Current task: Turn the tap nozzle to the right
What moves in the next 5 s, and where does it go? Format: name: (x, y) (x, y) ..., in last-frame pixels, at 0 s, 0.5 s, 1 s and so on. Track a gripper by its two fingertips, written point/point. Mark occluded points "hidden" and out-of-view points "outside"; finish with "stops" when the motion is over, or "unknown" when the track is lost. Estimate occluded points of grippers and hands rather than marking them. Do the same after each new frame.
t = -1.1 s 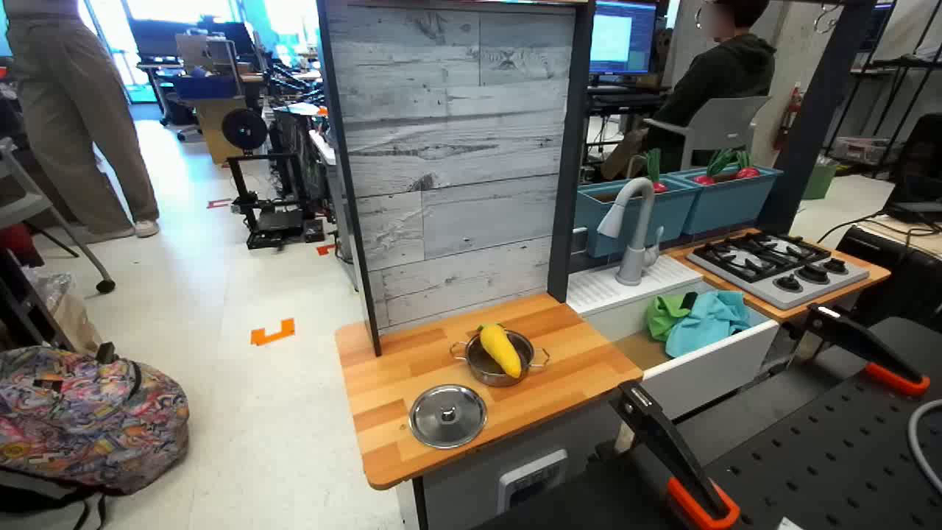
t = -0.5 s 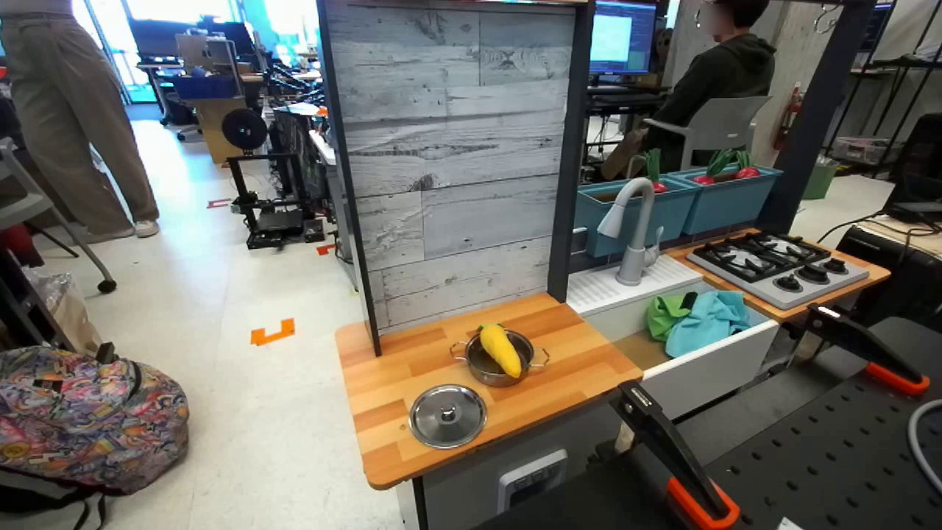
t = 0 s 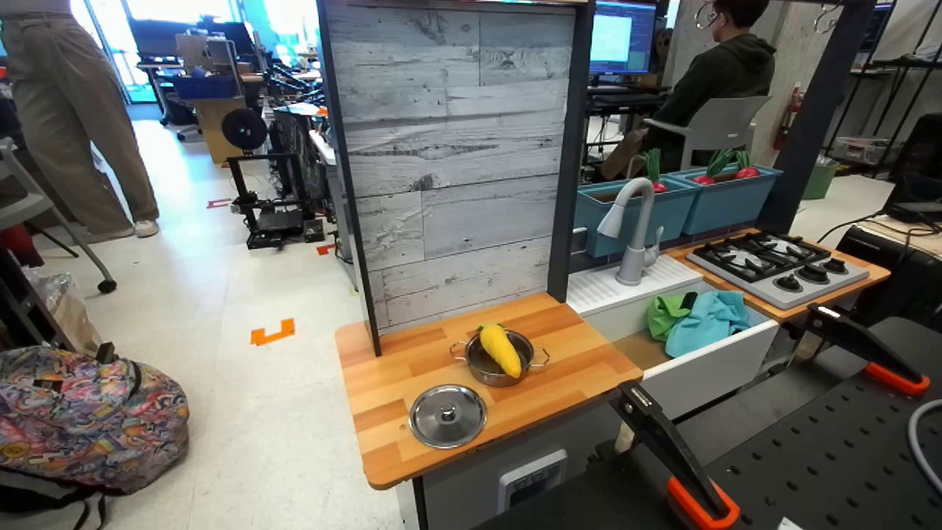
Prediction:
gripper: outside outside (759, 10)/outside (751, 6)/outside (708, 63)/(631, 37) (696, 124)/(631, 103) (690, 145)/(633, 122) (679, 183)/(626, 161) (670, 207)/(619, 187) (661, 207)/(613, 187) (637, 208)/(621, 201)

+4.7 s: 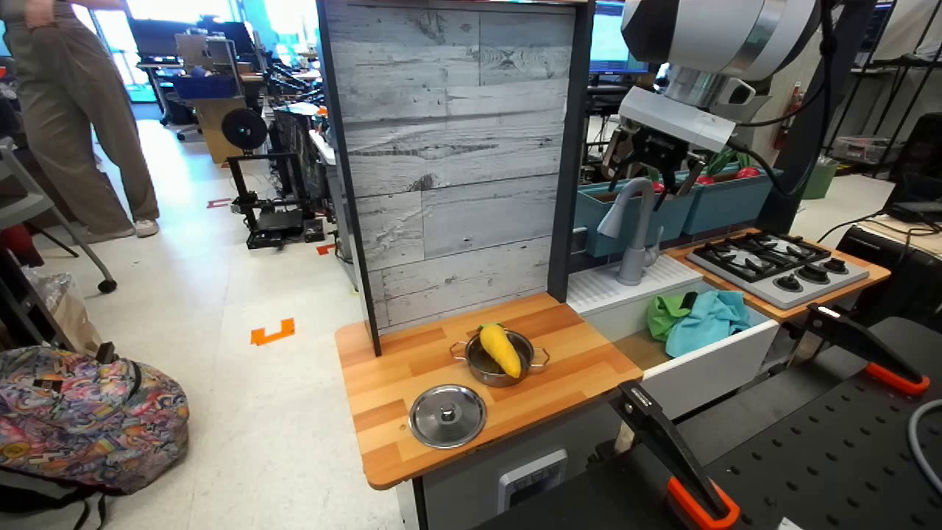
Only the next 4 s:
grey curved tap nozzle: (629, 225) (630, 225) (632, 225) (639, 227) (646, 228) stops
gripper: (653, 209)/(613, 192) (629, 204)/(623, 201) (633, 204)/(630, 203) (649, 207)/(645, 206) (663, 209)/(659, 208) (672, 209)/(669, 209) (681, 210)/(673, 209) (771, 184)/(722, 183) (814, 137)/(754, 136)

